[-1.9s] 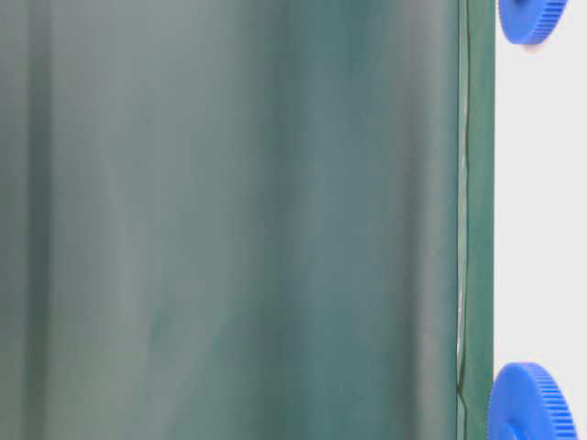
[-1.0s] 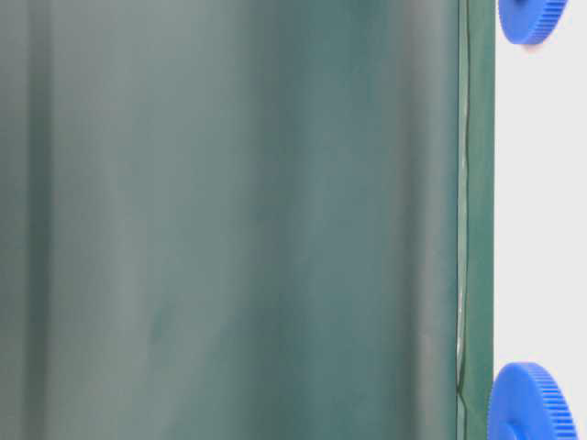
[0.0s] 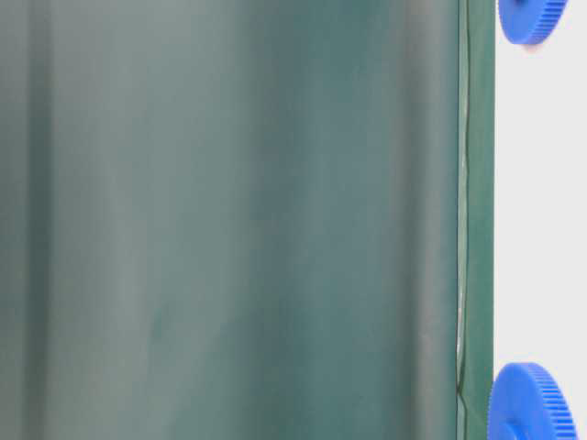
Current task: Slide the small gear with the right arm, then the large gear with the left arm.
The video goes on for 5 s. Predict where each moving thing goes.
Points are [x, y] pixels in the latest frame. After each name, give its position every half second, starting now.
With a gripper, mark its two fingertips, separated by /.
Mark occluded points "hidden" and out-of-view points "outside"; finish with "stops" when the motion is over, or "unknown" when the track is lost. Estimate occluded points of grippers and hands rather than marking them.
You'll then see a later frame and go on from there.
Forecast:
small blue gear: [532, 16] [532, 16] [532, 16] [532, 16] [532, 17] [531, 19] [531, 31] [532, 105] [535, 225] [541, 299] [541, 300]
right gripper: outside outside outside outside outside outside outside [506, 103]/[506, 98] [507, 228]/[508, 222] [512, 303]/[514, 296] [512, 304]/[514, 297]

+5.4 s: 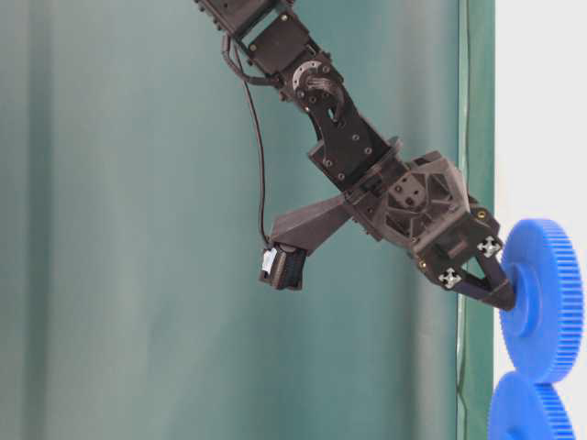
small blue gear: [541, 301] [542, 293] [544, 237] [547, 115] [547, 30] [546, 18] [545, 8] stops
right gripper: [512, 304]/[514, 298] [513, 296]/[515, 290] [515, 240]/[517, 233] [519, 115]/[520, 109] outside outside outside outside outside outside outside

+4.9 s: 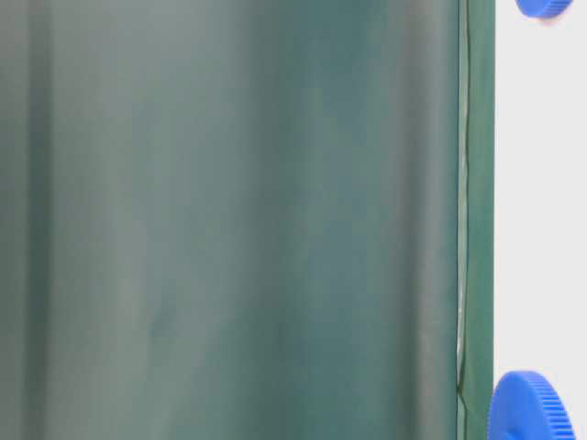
large blue gear: [530, 414] [530, 414] [530, 414] [530, 414] [527, 407] [525, 374] [526, 318] [535, 176] [542, 91] [543, 94] [544, 100]
left gripper: outside outside outside outside outside outside [498, 313]/[499, 319] [506, 172]/[506, 178] [514, 84]/[515, 91] [516, 86]/[517, 92] [518, 93]/[518, 99]

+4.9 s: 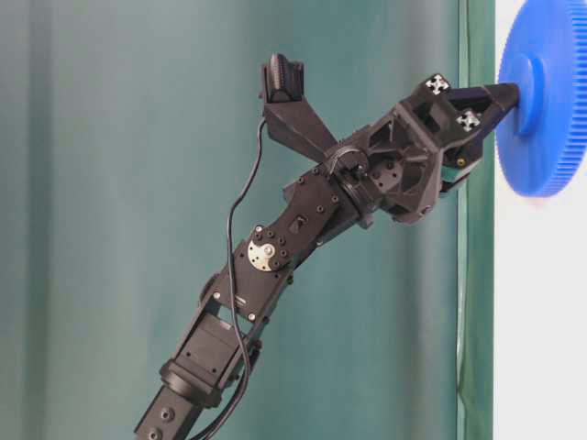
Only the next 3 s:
large blue gear: [544, 95] [546, 139] [548, 182] [546, 289] [543, 397] [541, 415] [541, 417]
left gripper: [517, 88]/[518, 94] [520, 133]/[520, 139] [522, 177]/[522, 184] [521, 300]/[521, 307] [520, 412]/[520, 420] outside outside

